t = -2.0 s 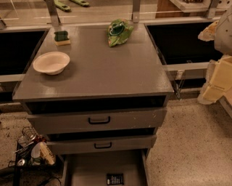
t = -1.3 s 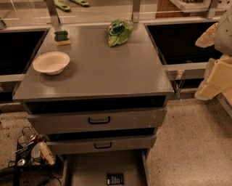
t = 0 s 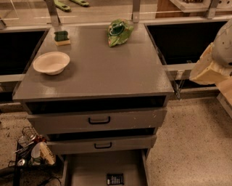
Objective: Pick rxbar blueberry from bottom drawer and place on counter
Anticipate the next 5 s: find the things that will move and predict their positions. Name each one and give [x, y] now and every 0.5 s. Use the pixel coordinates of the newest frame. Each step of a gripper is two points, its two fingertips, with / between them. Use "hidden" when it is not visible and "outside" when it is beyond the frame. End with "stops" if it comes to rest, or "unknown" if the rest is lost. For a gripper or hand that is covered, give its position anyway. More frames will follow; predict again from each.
gripper with yellow fingers: [191, 76]/[190, 79] [188, 89]/[187, 92] [186, 103]/[186, 107] [184, 115]/[184, 119] [183, 120]/[183, 125] [181, 126]/[182, 130] [180, 132]/[181, 137] [177, 135]/[177, 139] [175, 139]/[177, 143] [173, 145]/[174, 148] [173, 146]/[173, 149]

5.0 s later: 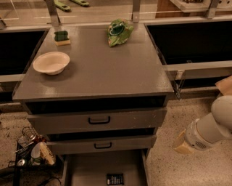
gripper with yellow fingers: [173, 146]/[173, 149] [169, 154]/[169, 156] [166, 157]/[167, 159] [165, 158]/[166, 161] [163, 159]/[164, 162] [161, 159]/[162, 162] [160, 159]/[161, 162] [153, 159]/[154, 163] [152, 161]/[152, 164] [151, 162]/[151, 165] [149, 163]/[149, 166]

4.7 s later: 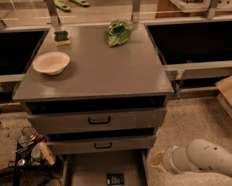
gripper with yellow fingers: [151, 162]/[151, 165] [148, 163]/[148, 166] [144, 165]/[144, 168] [140, 167]/[140, 169] [136, 169]/[136, 171] [138, 165]/[135, 174] [139, 161]/[134, 177] [141, 158]/[133, 180] [142, 156]/[133, 182] [143, 154]/[133, 185] [142, 155]/[132, 185]

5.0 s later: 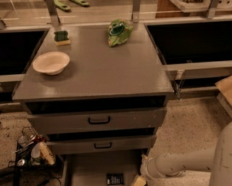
gripper with yellow fingers: [142, 155]/[132, 185] [140, 158]/[131, 185] [135, 160]/[128, 185] [130, 162]/[125, 185] [130, 162]/[125, 185] [127, 162]/[121, 185] [126, 162]/[119, 185] [126, 163]/[119, 185] [127, 164]/[120, 185] stops

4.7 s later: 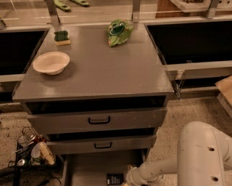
dark blue rxbar blueberry: [115, 179] [115, 179] [115, 179] [115, 179] [115, 179] [115, 179] [115, 179] [115, 179] [115, 179] [114, 180] [111, 182]
gripper with yellow fingers: [129, 166]/[123, 185] [127, 165]/[120, 185] [124, 165]/[117, 185] [123, 165]/[115, 185] [123, 167]/[116, 185] [122, 167]/[116, 185] [120, 167]/[115, 185] [120, 169]/[115, 185] [119, 170]/[115, 185] [117, 171]/[115, 185] [115, 176]/[113, 185]

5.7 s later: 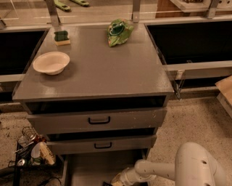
gripper with yellow fingers: [112, 181]/[112, 184] [112, 181]/[112, 184] [111, 181]/[112, 184] [113, 178]/[113, 185] [119, 169]/[115, 185] [119, 169]/[115, 185] [119, 169]/[115, 185] [119, 170]/[114, 185] [120, 171]/[114, 185] [120, 172]/[114, 185] [119, 174]/[114, 185]

